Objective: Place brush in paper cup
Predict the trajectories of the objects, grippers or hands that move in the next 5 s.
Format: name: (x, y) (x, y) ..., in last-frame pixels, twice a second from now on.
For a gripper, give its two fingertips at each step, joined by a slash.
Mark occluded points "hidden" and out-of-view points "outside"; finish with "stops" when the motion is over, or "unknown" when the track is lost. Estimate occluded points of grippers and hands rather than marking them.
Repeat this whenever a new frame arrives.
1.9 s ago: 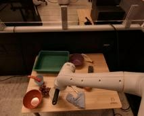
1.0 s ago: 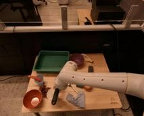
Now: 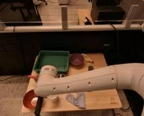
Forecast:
black-handled brush: (41, 99) (43, 99) (45, 99) (46, 97) (48, 96) (48, 96) (47, 97) (48, 98) (49, 99) (49, 98) (49, 98)
robot's right gripper: (41, 95)/(40, 95) (41, 95)/(40, 94) (44, 96)/(43, 96) (46, 96)/(44, 96) (45, 96)/(44, 95) (44, 96)/(43, 95) (43, 98)/(42, 96) (44, 99)/(43, 98) (45, 99)/(44, 98) (45, 98)/(44, 97) (46, 98)/(45, 97)

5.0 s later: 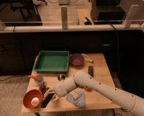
black-handled brush: (49, 98) (50, 97) (51, 97) (52, 96) (53, 95) (53, 93) (53, 93) (54, 89) (54, 86) (54, 84) (54, 85)
white paper cup: (52, 95) (52, 96) (52, 97) (52, 98) (52, 98) (52, 97) (53, 97) (53, 95) (54, 95) stops
robot's right gripper: (46, 98)/(45, 97) (47, 99)/(45, 95) (51, 104)/(43, 89) (53, 102)/(44, 85) (54, 95)/(45, 79) (54, 94)/(44, 78) (55, 93)/(43, 79) (57, 91)/(45, 78) (55, 87)/(43, 75) stops

